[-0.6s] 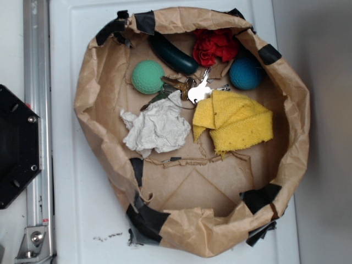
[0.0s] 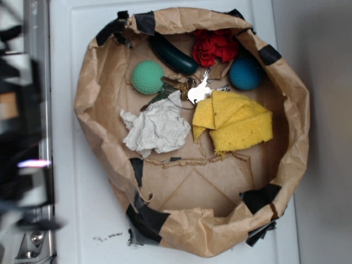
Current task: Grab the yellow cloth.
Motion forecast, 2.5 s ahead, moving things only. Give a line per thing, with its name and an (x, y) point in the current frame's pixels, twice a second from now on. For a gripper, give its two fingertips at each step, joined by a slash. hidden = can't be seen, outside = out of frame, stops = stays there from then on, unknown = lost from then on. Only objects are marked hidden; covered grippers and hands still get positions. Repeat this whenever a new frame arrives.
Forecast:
yellow cloth: (233, 121) (233, 121) (233, 121) (234, 118) (235, 103) (190, 76)
black robot gripper: outside (146, 89)/(193, 94) (187, 110)/(237, 113) (215, 114)/(254, 115) (230, 100)/(243, 101) (183, 73)/(197, 71)

